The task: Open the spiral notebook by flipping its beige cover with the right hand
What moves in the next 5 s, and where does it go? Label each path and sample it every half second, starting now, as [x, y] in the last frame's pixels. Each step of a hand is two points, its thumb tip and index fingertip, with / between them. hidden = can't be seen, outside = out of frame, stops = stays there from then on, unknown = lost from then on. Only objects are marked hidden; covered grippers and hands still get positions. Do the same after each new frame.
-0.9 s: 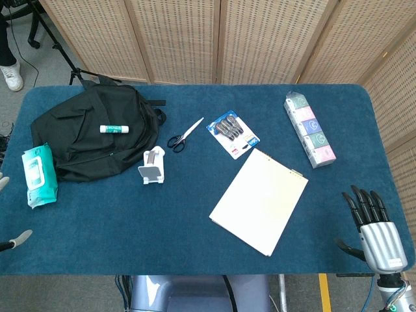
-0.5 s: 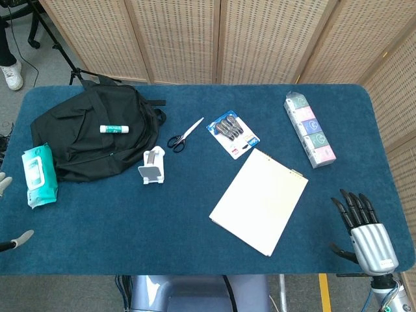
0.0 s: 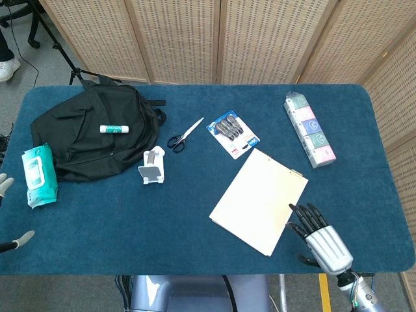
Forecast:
right robot hand: [300, 257]/[287, 224] [288, 259]/[273, 235] [281, 260]/[266, 238] [274, 258]/[260, 238] [269, 256]/[257, 236] [267, 251]/[257, 231] [266, 245]/[255, 225] [264, 241]/[253, 222] [264, 240]/[258, 226] [265, 240]/[261, 230] [265, 239]/[262, 230]

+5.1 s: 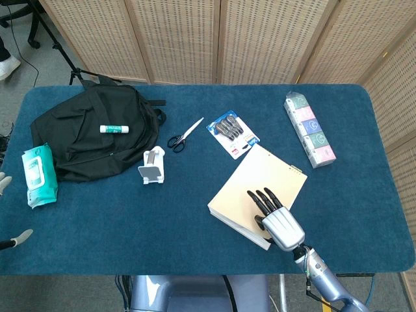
beige spiral notebook: [259, 195] [258, 198] [255, 209] [252, 218] [250, 226] [249, 231] [247, 226] [246, 218] [251, 204] [264, 183] [272, 174]
left robot hand: [32, 230]/[11, 177] [32, 230]/[11, 177] [32, 230]/[12, 177] [33, 230]/[12, 178] [33, 231]/[13, 178] [34, 230]/[13, 177] [32, 231]/[12, 177] [31, 231]/[10, 177] [31, 229]/[9, 176] [32, 223]/[10, 171] [38, 219]/[19, 169]
right robot hand: [265, 239]/[263, 229] [264, 243]/[262, 233] [264, 255]/[259, 245] [260, 264]/[253, 255] [256, 272]/[249, 266] [255, 276]/[249, 272] [258, 259]/[254, 252] [263, 216]/[266, 213] [276, 168]/[284, 166] [307, 128]/[315, 128] [326, 117]/[337, 110]

